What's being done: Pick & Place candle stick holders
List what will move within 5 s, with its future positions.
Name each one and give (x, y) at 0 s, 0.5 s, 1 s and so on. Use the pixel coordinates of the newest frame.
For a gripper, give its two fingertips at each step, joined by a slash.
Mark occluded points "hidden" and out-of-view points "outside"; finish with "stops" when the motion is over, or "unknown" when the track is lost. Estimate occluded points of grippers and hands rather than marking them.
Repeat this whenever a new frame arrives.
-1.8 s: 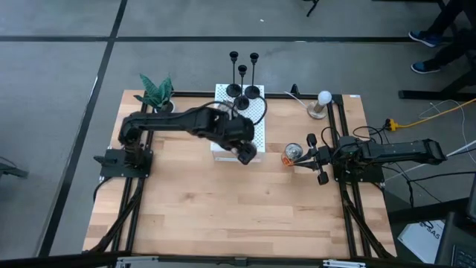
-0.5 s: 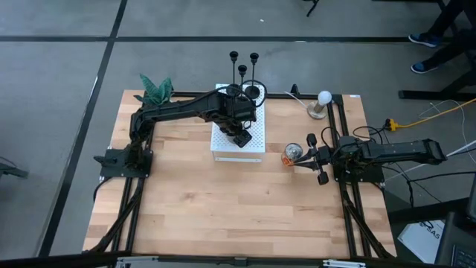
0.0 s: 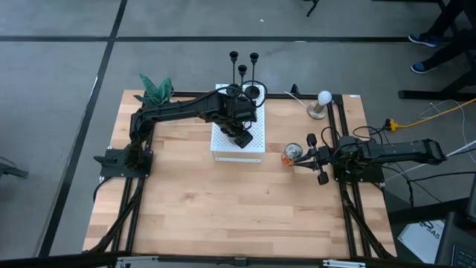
robot's left gripper: (228, 124)/(242, 137) (229, 122)/(242, 136) (230, 124)/(242, 138) (230, 124)/(243, 138) (227, 119)/(241, 135) (226, 114)/(240, 132) (248, 140)/(254, 162) (258, 143)/(262, 167) (261, 157)/(260, 181) (265, 161)/(263, 184) (253, 161)/(247, 184)

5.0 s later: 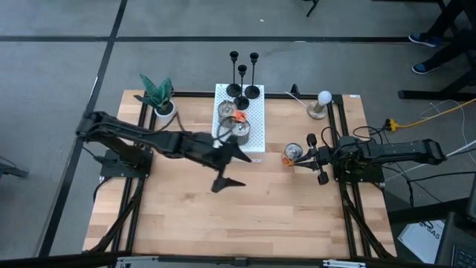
robot's left gripper: (253, 161)/(247, 184) (225, 150)/(223, 171) (205, 149)/(204, 168) (198, 147)/(199, 165) (197, 159)/(194, 177) (197, 157)/(194, 175) (192, 146)/(196, 163) (194, 151)/(193, 170) (194, 147)/(193, 167) stops

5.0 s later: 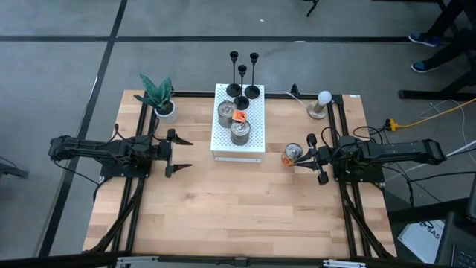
robot's right gripper: (294, 164)/(294, 162) (294, 164)/(294, 162) (294, 164)/(294, 162) (296, 159)/(295, 157) (295, 159)/(295, 158) (298, 164)/(298, 162) (300, 160)/(299, 150) (300, 164)/(301, 145) (296, 163)/(297, 144) stops

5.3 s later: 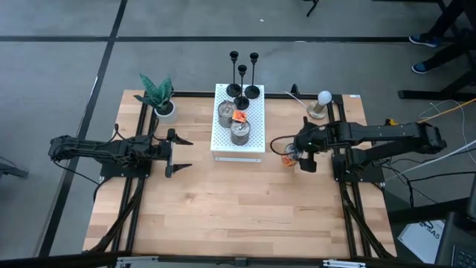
robot's right gripper: (296, 159)/(298, 141) (296, 161)/(296, 143) (293, 163)/(292, 145) (293, 160)/(293, 142) (294, 161)/(294, 142) (294, 151)/(294, 131) (295, 150)/(295, 132) (293, 153)/(293, 136) (293, 153)/(293, 136) (292, 148)/(293, 131) (294, 146)/(294, 128)

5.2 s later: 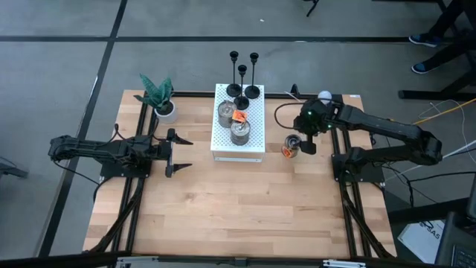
gray glass candle jar with orange tag: (292, 147) (292, 147) (292, 147) (292, 147) (292, 147) (292, 147) (292, 147) (292, 147) (294, 145) (296, 140) (296, 135)
robot's right gripper: (294, 145)/(294, 128) (292, 149)/(293, 132) (292, 152)/(293, 135) (294, 152)/(294, 136) (294, 156)/(295, 139) (291, 157)/(291, 140) (290, 156)/(291, 140) (290, 156)/(291, 140) (292, 156)/(293, 141) (295, 149)/(296, 134) (296, 144)/(297, 128)

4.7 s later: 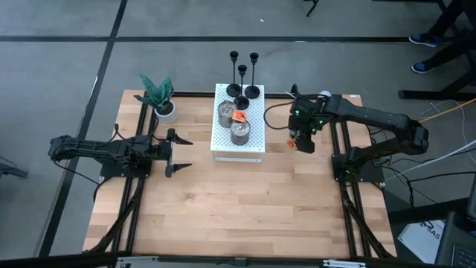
gray glass candle jar with orange tag: (297, 138) (295, 133) (279, 128) (263, 123) (255, 122) stops
robot's right gripper: (296, 146)/(297, 131) (294, 142)/(296, 125) (282, 135)/(283, 117) (265, 129)/(266, 111) (255, 128)/(257, 111) (253, 130)/(255, 111) (253, 129)/(255, 110) (253, 121)/(255, 102) (271, 120)/(273, 99) (297, 132)/(301, 114) (305, 135)/(309, 117)

